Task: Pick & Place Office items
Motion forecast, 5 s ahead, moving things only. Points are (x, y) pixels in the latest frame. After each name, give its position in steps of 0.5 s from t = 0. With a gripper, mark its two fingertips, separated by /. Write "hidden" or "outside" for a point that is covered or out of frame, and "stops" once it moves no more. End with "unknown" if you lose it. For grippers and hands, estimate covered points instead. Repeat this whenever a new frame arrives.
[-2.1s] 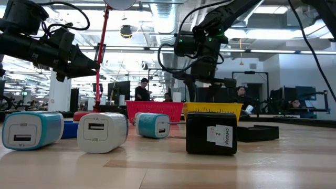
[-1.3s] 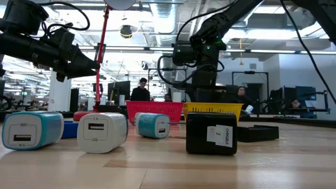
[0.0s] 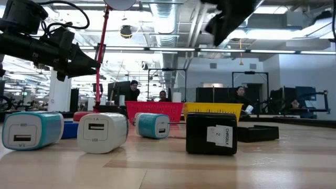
robot's right gripper: (223, 40)/(216, 48) (263, 68)/(244, 75) (275, 122)/(252, 120) (267, 124)/(248, 123) (268, 126)/(249, 125) (277, 127)/(243, 124) (279, 128)/(243, 123) (276, 135)/(241, 127) (274, 133)/(240, 126) (281, 131)/(244, 125) (284, 134)/(245, 128)

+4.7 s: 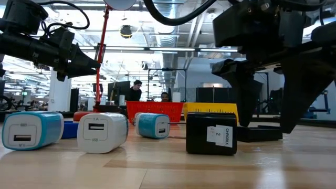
robot's right gripper: (284, 131)/(245, 125) (278, 134)/(241, 126) (270, 133)/(237, 125) (258, 136)/(229, 128) (258, 139)/(232, 133) (253, 137)/(233, 132) (259, 123)/(247, 126) (232, 101)/(231, 101) (245, 109)/(239, 112) (277, 114)/(244, 114) (278, 132)/(244, 126)

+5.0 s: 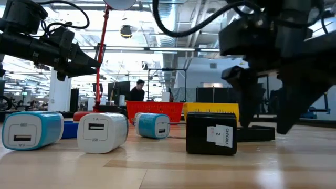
flat black box: (251, 134) (251, 134) (239, 121) (227, 107) hidden hidden hidden hidden hidden hidden hidden
robot's left gripper: (97, 72)/(100, 66) (97, 72)/(100, 66) (97, 72)/(100, 66) (98, 67)/(101, 61) (100, 50)/(102, 41) (118, 18)/(114, 7) (135, 0)/outside (140, 1)/outside outside outside outside
robot's right gripper: (278, 132)/(244, 126) (277, 143)/(255, 138) (274, 140)/(258, 139) (256, 104)/(247, 117) (201, 41)/(200, 57) outside outside outside outside stops

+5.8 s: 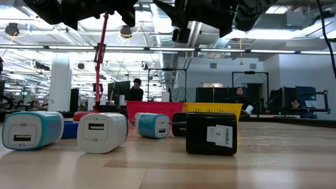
flat black box: hidden (155, 1) (156, 8) (156, 7) (157, 6) (158, 6) (170, 18) (193, 49) (205, 73) (211, 89) (214, 99)
robot's left gripper: outside outside (151, 9)/(150, 4) (151, 8)/(150, 4) (151, 6)/(150, 2) (151, 7)/(150, 2) (150, 6)/outside (144, 11)/outside stops
robot's right gripper: outside outside/(155, 2) outside/(169, 0) outside/(165, 4) (158, 1)/(159, 13) (157, 3)/(158, 7) (165, 15)/(166, 19) (196, 48)/(197, 51) (201, 74)/(203, 75) (202, 98)/(205, 99) (204, 111)/(207, 112)

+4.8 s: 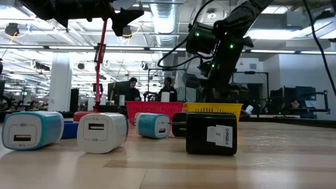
flat black box: (214, 99) (214, 100) (212, 106) (212, 108) (212, 109) hidden hidden hidden hidden hidden hidden
robot's left gripper: (144, 12)/outside (144, 12)/outside (144, 12)/outside (144, 12)/outside (144, 12)/outside (144, 12)/outside (144, 9)/outside outside (129, 20)/outside (130, 66)/(139, 60) (130, 90)/(144, 87)
robot's right gripper: (204, 111)/(207, 111) (205, 111)/(209, 112) (202, 115)/(206, 116) (202, 116)/(206, 117) (201, 116)/(207, 117) (205, 100)/(212, 101) (203, 61)/(206, 64) (217, 56)/(217, 59) (221, 65)/(222, 70) (216, 68)/(217, 73) (216, 68)/(218, 73)

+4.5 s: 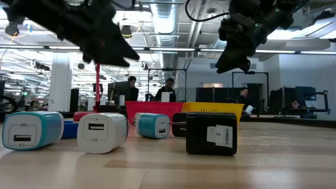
purple and white USB charger: (142, 121) (142, 121) (142, 121) hidden hidden hidden hidden (148, 59) (149, 72) (150, 89) (151, 99)
robot's left gripper: (130, 66)/(139, 60) (130, 90)/(144, 87) (135, 103)/(151, 103) (138, 114)/(154, 117) (138, 119)/(150, 121) (141, 123)/(149, 124) (144, 115)/(152, 116) (146, 76)/(152, 71) (139, 77)/(143, 73) (147, 91)/(152, 89) (137, 107)/(142, 105)

